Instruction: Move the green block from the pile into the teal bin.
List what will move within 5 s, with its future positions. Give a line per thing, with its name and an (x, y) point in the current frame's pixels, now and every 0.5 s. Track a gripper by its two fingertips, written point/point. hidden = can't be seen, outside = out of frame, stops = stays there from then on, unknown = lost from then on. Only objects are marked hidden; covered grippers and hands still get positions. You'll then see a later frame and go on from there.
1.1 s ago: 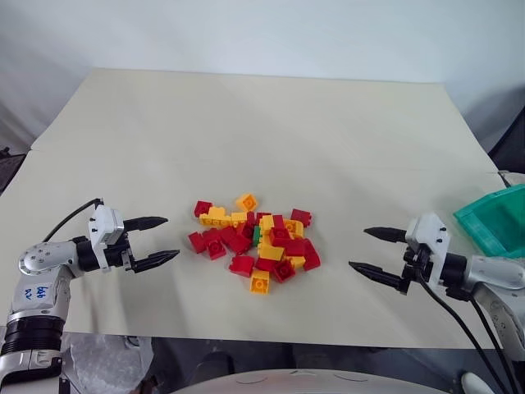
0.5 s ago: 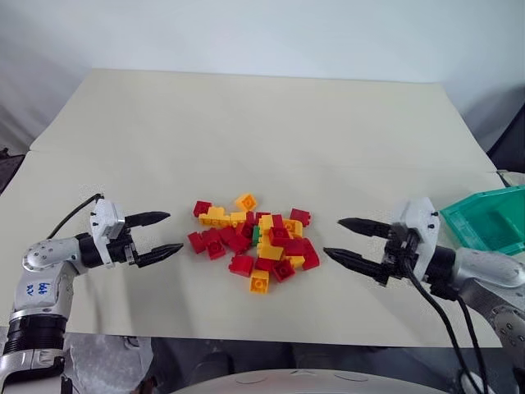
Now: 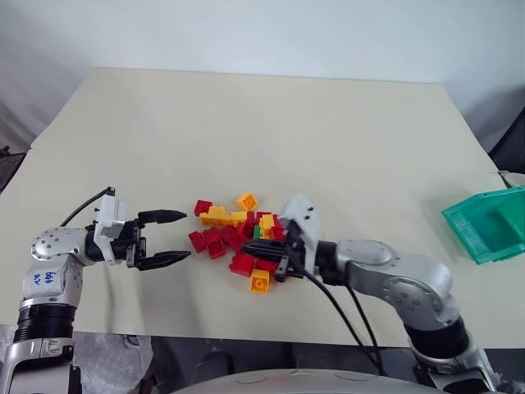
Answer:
green block: (260, 235) (267, 222) (269, 227) (270, 231) (267, 230) (271, 231) (265, 225) (365, 182) hidden (489, 221) hidden
red block: hidden hidden (356, 270) (382, 278) (379, 276) (384, 278) (384, 278) (388, 281) (384, 277) stops
large yellow and red block stack: (281, 248) hidden (324, 254) (331, 255) (327, 254) (332, 255) (332, 255) (336, 257) (332, 254) stops
small red and yellow block stack: (272, 223) (279, 204) (283, 199) (284, 195) (281, 195) hidden hidden (290, 195) (285, 195) stops
red block: (263, 220) (267, 201) stops
red block: (280, 236) hidden hidden (329, 218) (326, 217) (330, 218) (330, 218) (335, 219) (331, 217) stops
left gripper: (187, 215)/(191, 253) (191, 214)/(196, 251) (192, 211)/(197, 248) (193, 209)/(198, 245) (188, 209)/(193, 245) (188, 216)/(194, 253) (191, 215)/(199, 253) (248, 197)/(253, 238) (296, 185)/(298, 227) (294, 185)/(300, 222) (210, 186)/(221, 217)
right gripper: (241, 245)/(242, 249) (255, 232)/(258, 236) (318, 217)/(315, 228) (357, 208)/(348, 230) (333, 208)/(326, 245) (274, 217)/(273, 250) (267, 214)/(264, 235) (368, 178)/(359, 195) outside (509, 208)/(514, 218) (404, 195)/(385, 229)

